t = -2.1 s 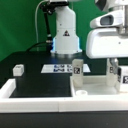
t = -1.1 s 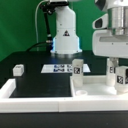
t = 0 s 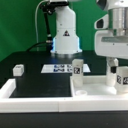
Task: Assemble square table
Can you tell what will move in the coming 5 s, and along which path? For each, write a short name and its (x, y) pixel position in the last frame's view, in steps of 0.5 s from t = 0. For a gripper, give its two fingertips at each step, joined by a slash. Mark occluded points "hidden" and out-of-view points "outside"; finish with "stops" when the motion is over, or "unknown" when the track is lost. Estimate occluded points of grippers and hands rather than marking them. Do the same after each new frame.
gripper: (115, 73)/outside (113, 74)/outside (112, 74)/outside (114, 75)/outside (117, 75)/outside (117, 75)/outside (118, 74)/(126, 77) (117, 74)/(127, 77) (114, 74)/outside (112, 75)/outside (117, 75)/outside

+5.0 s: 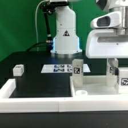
gripper: (117, 75)/outside (119, 75)/outside (118, 74)/outside (119, 74)/(125, 76) (117, 73)/(127, 77) (115, 73)/outside (111, 74)/outside (111, 75)/outside (117, 75)/outside (117, 75)/outside (119, 74)/(127, 76)

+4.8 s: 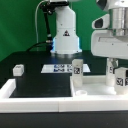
white table leg: (122, 82) (122, 82) (122, 82) (122, 82) (123, 82) (123, 82) (123, 82) (119, 82) (117, 82) stops
white square tabletop: (102, 87) (101, 87) (101, 87) (101, 87) (101, 87) (101, 87) (101, 87) (99, 86) stops
gripper: (118, 74)/(127, 76) (120, 74)/(126, 76) (119, 74)/(127, 77) (115, 73)/outside (115, 74)/outside (113, 75)/outside (119, 75)/outside (116, 74)/(127, 75) (109, 74)/(126, 76) (103, 67)/(127, 69) (69, 53)/(93, 53)

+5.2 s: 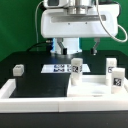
gripper: (66, 54)/(90, 54) (51, 55)/(74, 55) (20, 56)/(42, 56) (9, 56)/(31, 57) (3, 59)/(23, 59) (4, 60)/(23, 60) (5, 61)/(23, 61) (9, 62)/(26, 62) (11, 67)/(29, 66) (10, 65)/(27, 65) (6, 65)/(23, 66)

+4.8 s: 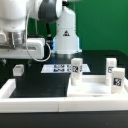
white table leg: (19, 70) (19, 70) (19, 70) (19, 70) (19, 70) (20, 70) (25, 64) (30, 56) (31, 57) (34, 54) (38, 54)
gripper: (8, 66)/(25, 66) (7, 65)/(24, 65) (10, 68)/(26, 67) (13, 70)/(29, 69) (12, 69)/(27, 69) (16, 69)/(23, 69) (18, 68)/(25, 68) (25, 56)/(33, 55) (26, 58)/(33, 58) (30, 52)/(39, 52) (34, 53)/(43, 52)

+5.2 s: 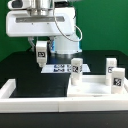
white table leg: (42, 54) (39, 54) (51, 55) (61, 56) (64, 57) (61, 59) (69, 61) (71, 62) (70, 63) (66, 61) (66, 61)
gripper: (37, 52)/(46, 51) (28, 51)/(38, 52) (48, 51)/(58, 51) (53, 52)/(64, 52) (61, 51)/(72, 51) (55, 52)/(66, 53) (65, 56)/(76, 57) (66, 57)/(77, 58) (68, 58)/(79, 59) (59, 57)/(71, 57) (59, 57)/(70, 57)

